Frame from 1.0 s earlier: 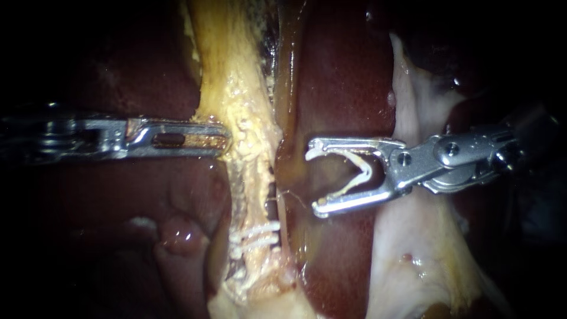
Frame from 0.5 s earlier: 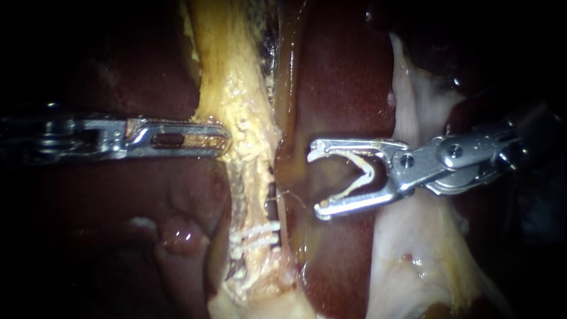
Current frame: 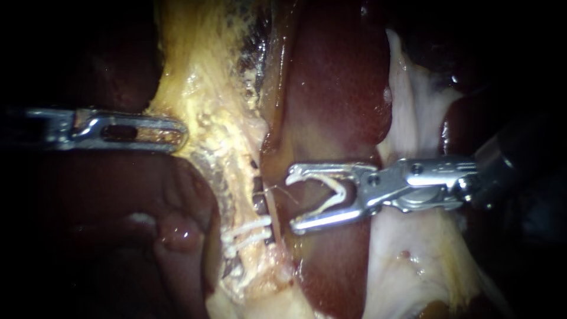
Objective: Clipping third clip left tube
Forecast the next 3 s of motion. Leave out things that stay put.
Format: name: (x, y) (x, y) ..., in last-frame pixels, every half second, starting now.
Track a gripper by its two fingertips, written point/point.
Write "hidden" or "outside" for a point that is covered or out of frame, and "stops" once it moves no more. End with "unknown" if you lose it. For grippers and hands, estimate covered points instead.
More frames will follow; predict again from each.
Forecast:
white surgical clip: (321, 195) (277, 206) (260, 207) (246, 217) (239, 208) (230, 192) (217, 187)
yellowish gallbladder neck with duct: (223, 135) (215, 135) (214, 135) (213, 135) (213, 133) stops
left gripper: (188, 135)/(185, 139) (171, 136)/(168, 140) stops
right gripper: (290, 170)/(292, 228) (249, 190)/(255, 237) (234, 189)/(235, 234) (222, 201)/(222, 244) (219, 196)/(216, 232) (208, 184)/(204, 209) (194, 182)/(187, 198)

